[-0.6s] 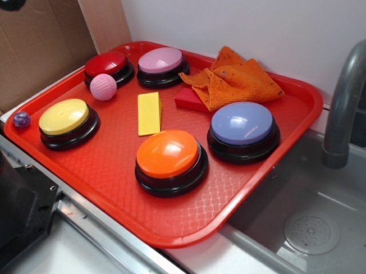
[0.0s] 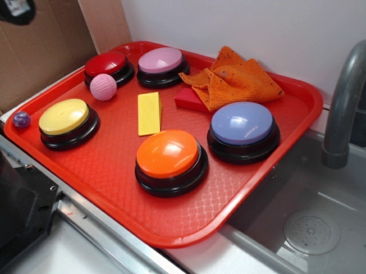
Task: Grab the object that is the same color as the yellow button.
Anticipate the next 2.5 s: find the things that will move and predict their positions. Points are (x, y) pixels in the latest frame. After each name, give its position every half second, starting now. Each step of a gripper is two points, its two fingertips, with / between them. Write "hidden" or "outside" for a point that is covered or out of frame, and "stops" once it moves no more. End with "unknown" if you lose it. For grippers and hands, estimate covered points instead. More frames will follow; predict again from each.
yellow wedge block: (150, 114) (150, 114) (150, 114) (153, 111) (154, 111) (138, 92)
red block: (194, 100) (194, 100) (194, 100) (198, 96) stops
robot's right gripper: outside/(26, 16) (69, 41)/(110, 45) (124, 89)/(166, 84) (142, 114)/(182, 110) (148, 111)/(177, 109) (140, 76)/(163, 78)

